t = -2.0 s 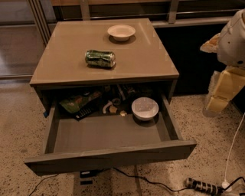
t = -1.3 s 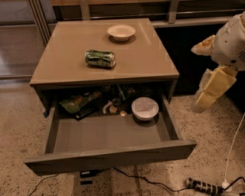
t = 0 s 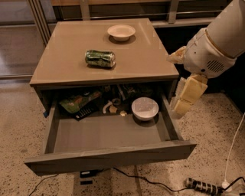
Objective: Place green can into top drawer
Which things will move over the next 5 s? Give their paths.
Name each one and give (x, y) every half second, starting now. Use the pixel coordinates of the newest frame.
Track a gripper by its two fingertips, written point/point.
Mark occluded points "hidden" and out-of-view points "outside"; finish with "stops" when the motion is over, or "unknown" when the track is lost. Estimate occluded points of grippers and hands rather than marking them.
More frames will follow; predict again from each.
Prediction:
robot gripper: (175, 116)/(167, 59) (169, 91)/(166, 43) (165, 77)/(163, 31) (161, 79)/(159, 35) (152, 87)/(148, 44) (145, 92)/(140, 50) (144, 94)/(140, 50) (147, 95)/(144, 53) (150, 95)/(147, 56) (151, 96)/(146, 62) (147, 95)/(140, 66)

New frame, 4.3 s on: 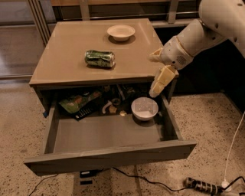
green can: (100, 59) (100, 59) (100, 59) (100, 59) (100, 59) (100, 59) (95, 60) (95, 60) (96, 59) (94, 60) (92, 61)
robot gripper: (152, 95)/(149, 58) (149, 96)/(142, 66) (143, 87)/(138, 60) (138, 78)/(134, 52) (136, 73)/(132, 49) (130, 76)/(126, 50) (119, 80)/(114, 54) (118, 78)/(113, 52) (117, 76)/(113, 51) (109, 79)/(105, 54) (106, 79)/(101, 57)

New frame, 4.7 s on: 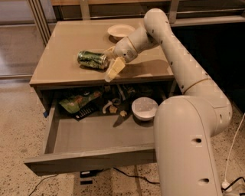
green can: (93, 60) (92, 61) (91, 62) stops
robot gripper: (108, 80)/(102, 55) (106, 79)/(101, 58) (103, 78)/(99, 61) (101, 76)/(98, 64) (103, 77)/(99, 62) (107, 79)/(102, 57) (106, 80)/(100, 55) (101, 80)/(97, 53) (100, 81)/(97, 54) (100, 83)/(97, 55) (99, 84)/(96, 55)

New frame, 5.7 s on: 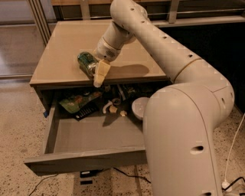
green can: (89, 64) (89, 65) (86, 65) (84, 65) stops
robot gripper: (97, 85)/(94, 55) (95, 84)/(93, 59) (93, 81)/(91, 63) (93, 80)/(91, 63) (93, 80)/(91, 64) (93, 80)/(90, 64) (93, 80)/(90, 64) (93, 81)/(90, 63) (93, 83)/(90, 59) (93, 85)/(89, 55) (90, 85)/(85, 53)

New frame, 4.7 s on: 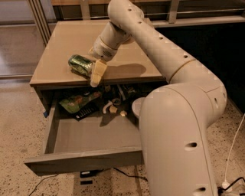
green can: (83, 65) (82, 65) (81, 65) (79, 65) (77, 65) (75, 65) (74, 65) (79, 55) (82, 47) (89, 44) (94, 43)
robot gripper: (93, 85)/(89, 53) (90, 85)/(84, 54) (88, 86)/(81, 55) (86, 86)/(80, 57) (84, 83)/(79, 60) (83, 82)/(79, 62) (82, 82)/(79, 62) (89, 69)/(86, 51) (93, 62)/(90, 42) (100, 60)/(98, 40) (105, 60)/(103, 39)

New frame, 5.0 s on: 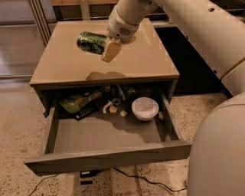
green can: (94, 43) (98, 44) (94, 47) (91, 50) (88, 54) (85, 62) (83, 71) (80, 81) (80, 94) (84, 96) (95, 101)
robot gripper: (105, 60)/(103, 39) (109, 63)/(107, 40) (105, 64)/(103, 43) (101, 67)/(100, 46) (98, 71)/(96, 50) (96, 79)/(93, 58) (93, 87)/(91, 66) (91, 97)/(89, 76) (91, 110)/(88, 90) (94, 112)/(92, 91) (105, 117)/(103, 97)

